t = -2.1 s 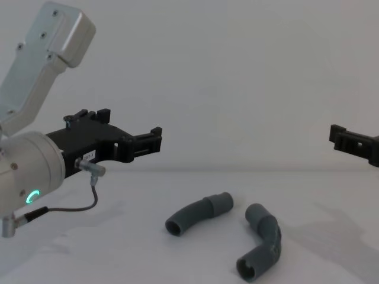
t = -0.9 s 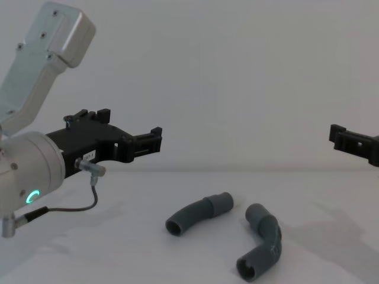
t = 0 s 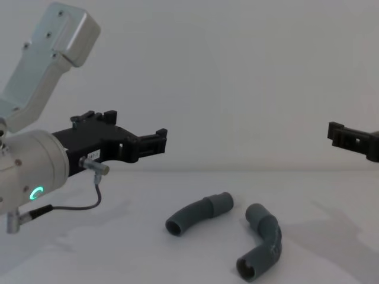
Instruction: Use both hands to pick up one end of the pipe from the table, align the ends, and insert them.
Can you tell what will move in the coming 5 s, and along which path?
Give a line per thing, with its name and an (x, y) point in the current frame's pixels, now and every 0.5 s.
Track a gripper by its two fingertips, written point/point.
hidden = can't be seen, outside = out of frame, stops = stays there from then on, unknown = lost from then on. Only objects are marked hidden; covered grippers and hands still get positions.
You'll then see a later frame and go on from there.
robot's left gripper: (117, 115)/(164, 135) (147, 132)/(189, 152) (165, 158)/(202, 178) (169, 171)/(205, 191) (184, 179)/(220, 198) (182, 191)/(218, 210) (173, 195)/(208, 214) (172, 189)/(207, 208) (173, 188)/(208, 208) (174, 191)/(209, 210) (175, 192)/(209, 210)
robot's right gripper: (330, 126)/outside (316, 124)/(372, 119) (306, 157)/(363, 149) (289, 190)/(346, 179) (278, 206)/(336, 193) (279, 210)/(335, 197) (263, 214)/(318, 200) (249, 219)/(304, 205) (242, 228)/(296, 214) (239, 232)/(292, 218) (241, 232)/(284, 220)

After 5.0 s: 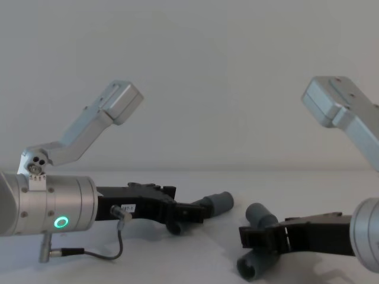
short gray hose with white connector: (201, 211) (201, 211) (201, 211) (200, 209) (196, 206) (196, 206) (198, 197) (202, 178) (204, 157) (206, 137) (198, 129)
long bent gray hose: (266, 240) (269, 243) (272, 243) (272, 243) (272, 243) (272, 242) (275, 229) (293, 204) (330, 187) (367, 169) (367, 157)
robot's left gripper: (175, 192)/(209, 210) (174, 192)/(209, 211) (175, 192)/(209, 211) (181, 195)/(203, 207) (185, 198)/(196, 204) (185, 198)/(196, 204) (188, 191)/(198, 197) (195, 163)/(204, 172) (198, 137)/(205, 150) (195, 119)/(198, 136) (184, 105)/(182, 126)
robot's right gripper: (241, 232)/(284, 220) (254, 229)/(272, 224) (259, 228)/(269, 225) (259, 228)/(269, 225) (259, 228)/(269, 225) (259, 228)/(269, 225) (260, 215)/(269, 212) (275, 179)/(285, 175) (314, 158)/(322, 150) (350, 162)/(355, 151) (364, 166)/(365, 152)

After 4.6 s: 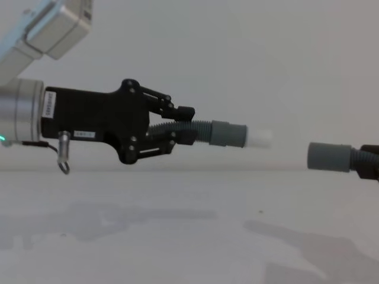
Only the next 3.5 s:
short gray hose with white connector: (206, 133) (197, 128) (187, 124) (185, 123) (183, 123) stops
long bent gray hose: (374, 166) (365, 155) (356, 144) (346, 151) (335, 158) (329, 160) (321, 164) (315, 163)
robot's left gripper: (193, 115)/(195, 133) (181, 104)/(179, 125) (174, 102)/(169, 125) (171, 102)/(166, 125) stops
robot's right gripper: (355, 165)/(360, 153) (363, 163)/(364, 149) (343, 142)/(346, 128) (328, 154)/(332, 140) (317, 155)/(322, 141) (311, 157)/(317, 143) (303, 160)/(309, 146) (296, 159)/(302, 146)

